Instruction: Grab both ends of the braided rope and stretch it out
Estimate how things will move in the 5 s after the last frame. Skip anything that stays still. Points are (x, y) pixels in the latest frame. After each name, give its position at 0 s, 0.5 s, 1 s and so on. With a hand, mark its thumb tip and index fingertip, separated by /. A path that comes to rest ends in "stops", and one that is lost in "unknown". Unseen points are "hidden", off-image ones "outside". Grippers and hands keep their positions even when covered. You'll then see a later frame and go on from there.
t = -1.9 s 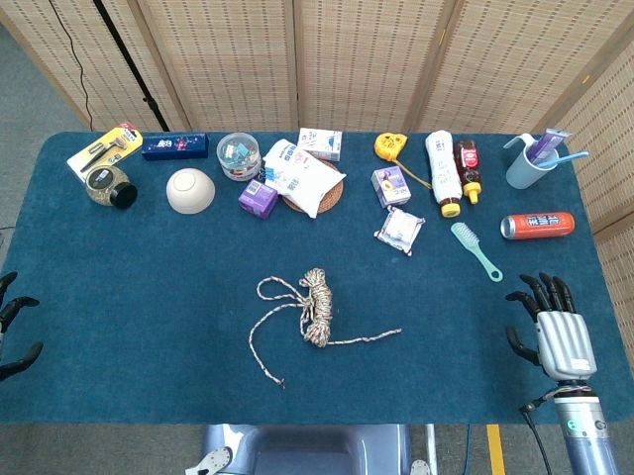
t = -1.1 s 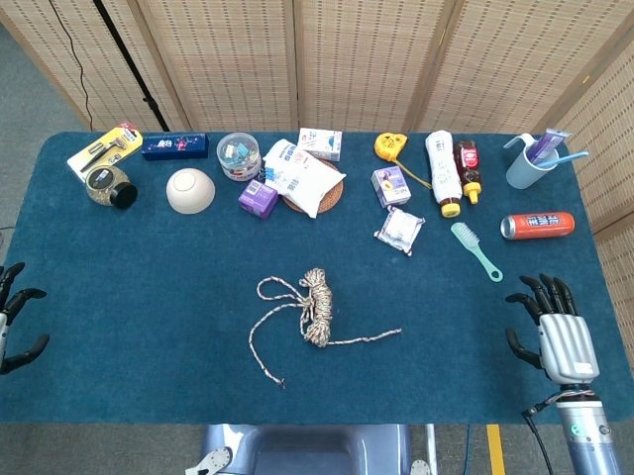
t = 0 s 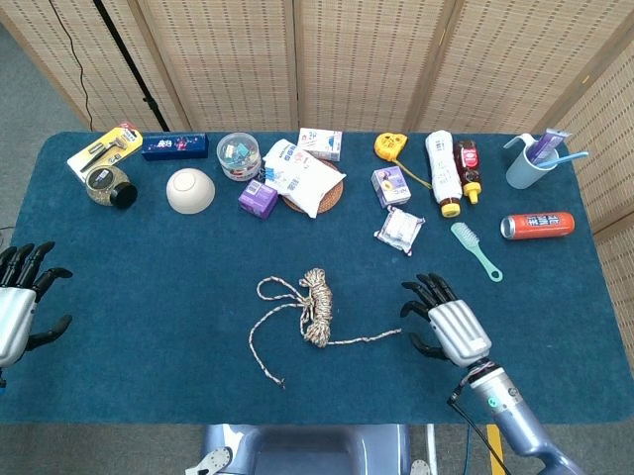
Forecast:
right hand: (411, 334)/(402, 316) (397, 331)/(388, 317) (394, 333)/(388, 324) (391, 335)/(388, 328) (390, 336)/(388, 331) (390, 337)/(388, 333) (390, 337)/(389, 333) (391, 339)/(390, 335) stops

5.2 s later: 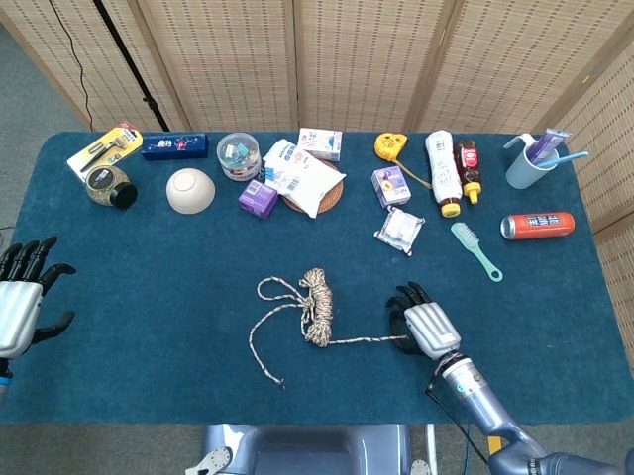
left hand: (72, 312)/(75, 271) (73, 313)/(76, 272) (88, 313)/(94, 273) (126, 314)/(139, 279) (173, 321)/(190, 295) (217, 341)/(233, 325) (236, 354)/(252, 341) (243, 354)/(258, 344) (246, 353)/(259, 346) (249, 352)/(260, 346) (253, 349)/(260, 346)
right hand: (394, 340)/(393, 335) (393, 339)/(392, 334) (394, 334)/(393, 329) (396, 329)/(395, 324) (400, 329)/(400, 324) (402, 330)/(402, 325) (403, 330)/(403, 325) (407, 330)/(407, 325) stops

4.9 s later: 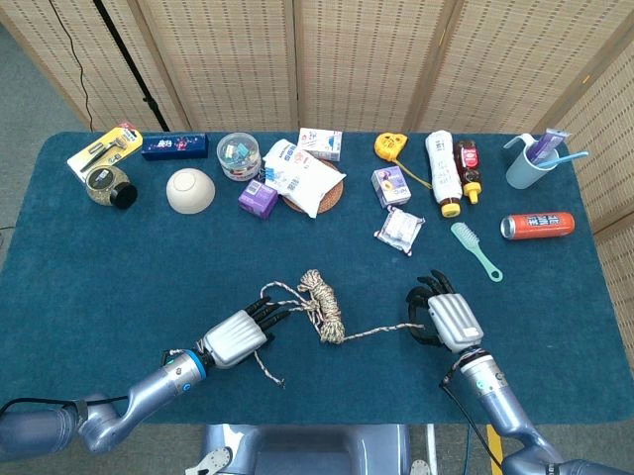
braided rope: (322, 312) (322, 312) (323, 312) (323, 311) (321, 309) (321, 305) (318, 288) (284, 265) (276, 263) (264, 270) (254, 277)
left hand: (253, 349)/(261, 346) (254, 347)/(260, 345) (254, 345)/(258, 344) (250, 340)/(254, 339) (240, 322)/(244, 319) (214, 296)/(218, 292) (174, 270)/(177, 265) (115, 246)/(118, 241) (73, 237)/(76, 232) (38, 231)/(41, 226) (33, 228)/(36, 223)
right hand: (411, 328)/(411, 323) (412, 328)/(412, 323) (412, 328)/(412, 322) (411, 327)/(411, 321) (411, 325)/(411, 319) (421, 316)/(421, 310) (446, 299)/(447, 293) (469, 291)/(470, 286) (489, 288)/(491, 283) (515, 287)/(517, 282) (522, 287)/(524, 282)

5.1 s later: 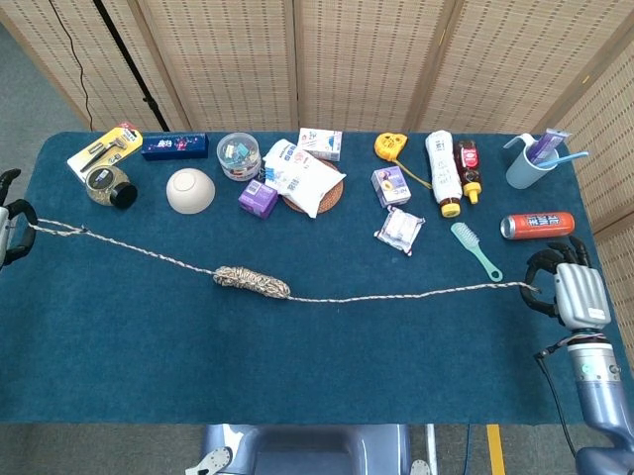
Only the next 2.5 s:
braided rope: (253, 278) (256, 281) (265, 283) (272, 284) stops
left hand: (32, 228)/(35, 223) (104, 237)/(108, 232) (177, 255)/(183, 243) (210, 272)/(228, 227) (195, 283)/(212, 214) (81, 295)/(77, 229)
right hand: (523, 287)/(526, 282) (481, 291)/(483, 286) (422, 292)/(424, 286) (394, 297)/(393, 279) (414, 298)/(407, 232) (488, 296)/(493, 243)

